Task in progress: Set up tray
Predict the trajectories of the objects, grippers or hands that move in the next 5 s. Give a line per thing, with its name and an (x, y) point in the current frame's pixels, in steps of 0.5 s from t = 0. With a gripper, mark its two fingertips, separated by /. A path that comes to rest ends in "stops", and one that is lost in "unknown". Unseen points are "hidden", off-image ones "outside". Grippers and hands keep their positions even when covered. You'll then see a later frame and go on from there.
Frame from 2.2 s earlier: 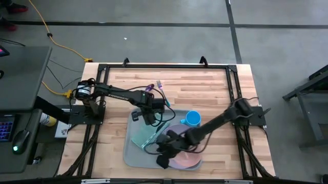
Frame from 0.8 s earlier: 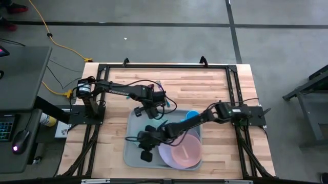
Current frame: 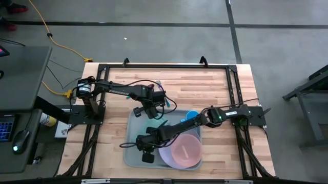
robot's left gripper: (152, 113)/(152, 113) (152, 112)/(152, 112) (152, 112)/(152, 112) (152, 112)/(152, 112) (152, 112)/(152, 112) (154, 111)/(152, 111) (154, 111)/(153, 112) (154, 111)/(153, 112) (153, 111)/(151, 112) (147, 124)/(147, 124) (155, 128)/(154, 128)
robot's right gripper: (144, 148)/(144, 148) (145, 151)/(145, 151) (146, 153)/(146, 153) (142, 152)/(142, 152) (143, 148)/(143, 148) (147, 155)/(147, 155) (151, 161)/(151, 161) (149, 159)/(149, 159) (147, 150)/(147, 150) (172, 127)/(172, 127) (176, 129)/(176, 129)

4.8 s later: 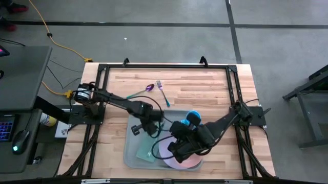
green folded napkin: (151, 141) (151, 141) (151, 141) (153, 134) (151, 135) (147, 141) (146, 143) stops
knife with pale green handle: (157, 139) (157, 139) (157, 139) (157, 131) (155, 132) (151, 137) stops
robot's left gripper: (150, 131)/(150, 131) (154, 126)/(154, 127) (156, 124)/(155, 125) (154, 118)/(154, 118) (149, 121)/(148, 121) (144, 127)/(143, 128) (141, 129)/(140, 129) (144, 127)/(143, 129) (140, 111)/(139, 113) (129, 104)/(128, 106) (129, 104)/(128, 106)
robot's right gripper: (176, 128)/(176, 128) (176, 130)/(176, 130) (175, 130)/(175, 130) (176, 131)/(176, 131) (178, 133)/(178, 133) (179, 134)/(179, 134) (179, 135)/(179, 135) (170, 145)/(170, 145) (158, 160)/(158, 160) (149, 155)/(149, 155) (148, 156)/(148, 156)

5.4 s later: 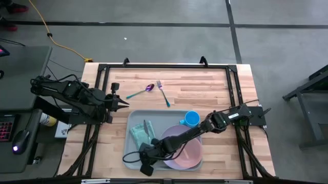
robot's left gripper: (129, 104)/(128, 106) (129, 104)/(128, 107) (129, 105)/(128, 107) (128, 105)/(127, 107) (128, 105)/(128, 107) (128, 105)/(128, 107) (128, 105)/(128, 107) (128, 104)/(128, 107) (128, 104)/(128, 107) (122, 99)/(121, 102) (116, 95)/(116, 98)
robot's right gripper: (145, 160)/(145, 160) (146, 164)/(146, 164) (144, 157)/(144, 157) (146, 159)/(146, 159) (145, 162)/(145, 162) (145, 161)/(145, 161) (142, 161)/(142, 161) (129, 153)/(129, 153) (146, 139)/(146, 139) (159, 100)/(159, 100) (160, 94)/(161, 94)

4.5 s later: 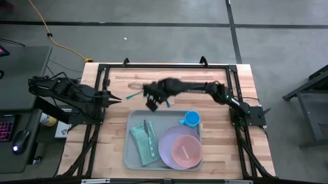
robot's left gripper: (122, 99)/(121, 102) (116, 95)/(116, 98) (116, 97)/(115, 100) (115, 100)/(115, 102) stops
robot's right gripper: (159, 100)/(159, 100) (160, 94)/(161, 94) (160, 97)/(164, 95) (160, 90)/(164, 88) (159, 92)/(163, 90) (159, 93)/(164, 90) (159, 93)/(163, 90) (158, 95)/(162, 93) (157, 99)/(158, 98) (159, 98)/(159, 98) (164, 95)/(164, 95)

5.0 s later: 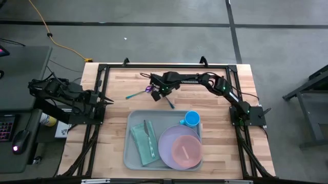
iridescent fork: (165, 96) (167, 93) (159, 108) (150, 132) (146, 139) (143, 144) stops
robot's right gripper: (164, 95)/(164, 95) (165, 90)/(165, 90) (156, 104)/(156, 104) (147, 125)/(147, 125) (136, 138)/(136, 138) (141, 139)/(141, 139) (143, 140)/(143, 140) (143, 139)/(143, 139) (144, 140)/(144, 140) (144, 140)/(144, 140) (141, 139)/(143, 138)

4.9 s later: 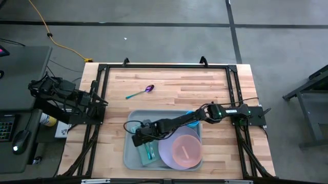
robot's left gripper: (109, 103)/(108, 106) (109, 103)/(108, 106) (110, 100)/(109, 103) (115, 94)/(115, 97) (125, 92)/(126, 94) (133, 90)/(134, 91) (139, 89)/(139, 91) (140, 87)/(141, 93) (142, 88)/(144, 94) (142, 90)/(143, 94) (142, 92)/(142, 92)
robot's right gripper: (142, 139)/(144, 139) (133, 132)/(135, 131) (144, 105)/(145, 104) (181, 87)/(181, 87) (197, 76)/(197, 76) (206, 72)/(206, 72) (211, 72)/(211, 72) (212, 71)/(212, 71) (216, 68)/(216, 68) stops

